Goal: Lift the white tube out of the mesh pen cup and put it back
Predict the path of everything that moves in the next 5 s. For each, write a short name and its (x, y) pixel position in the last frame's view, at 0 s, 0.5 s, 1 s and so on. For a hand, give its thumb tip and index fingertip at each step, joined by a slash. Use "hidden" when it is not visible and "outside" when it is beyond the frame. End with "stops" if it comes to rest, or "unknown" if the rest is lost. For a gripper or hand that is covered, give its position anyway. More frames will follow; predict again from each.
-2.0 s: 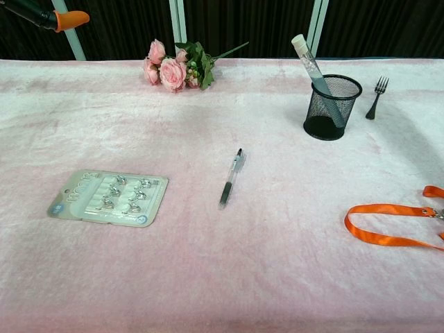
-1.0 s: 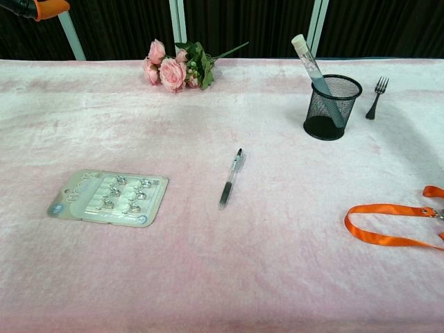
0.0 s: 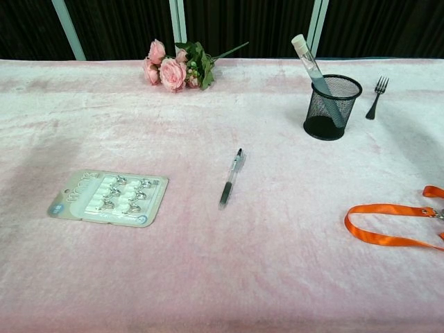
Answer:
clear tube with white cap: (320, 82) (320, 82) (320, 82) (320, 82) (320, 82) (320, 82) (320, 82) (320, 82) (317, 81) (320, 57) (332, 22)
right robot hand: outside (435, 68)/(419, 35) (371, 74)/(360, 57) (342, 79)/(333, 66) (337, 84)/(330, 73) (331, 88)/(325, 79) (327, 91)/(324, 82) (325, 91)/(324, 83) (321, 91)/(321, 83) (325, 70)/(326, 60) (333, 22)/(338, 12)

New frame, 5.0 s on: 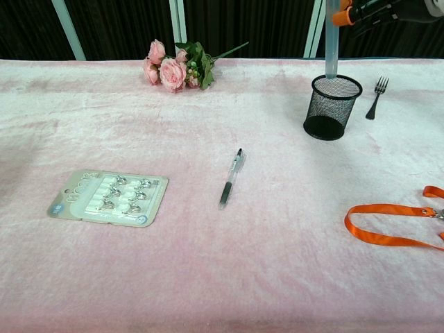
clear tube with white cap: (332, 19) hidden hidden (345, 10) (346, 0) hidden (358, 1) (363, 13) (358, 7) hidden (368, 21)
right robot hand: (334, 19)/(339, 9) outside outside (351, 10)/(353, 0) outside outside outside (370, 30)/(369, 6) (363, 14)/(364, 0) outside (377, 45)/(374, 14)

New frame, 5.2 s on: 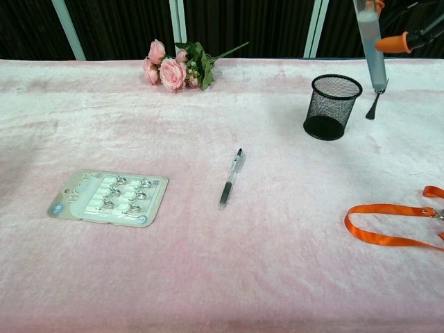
clear tube with white cap: (368, 21) (356, 16) (344, 0) (358, 1) (352, 22) (341, 50) (335, 68) (328, 79) (324, 80) stops
right robot hand: (377, 45)/(374, 14) (370, 42)/(368, 17) outside (360, 2)/(363, 0) (353, 28)/(357, 18) (343, 63)/(347, 49) (337, 82)/(341, 70) (331, 91)/(334, 80) (327, 92)/(329, 82) (330, 87)/(327, 79) (340, 69)/(333, 59)

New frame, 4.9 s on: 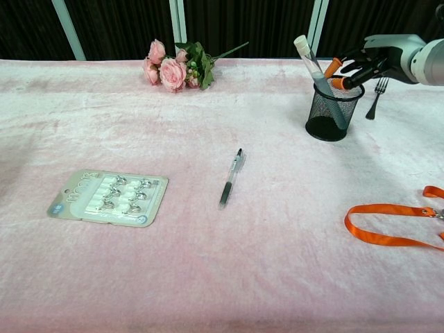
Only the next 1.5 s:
right robot hand: (332, 83)/(325, 76) (352, 48)/(343, 33) outside outside

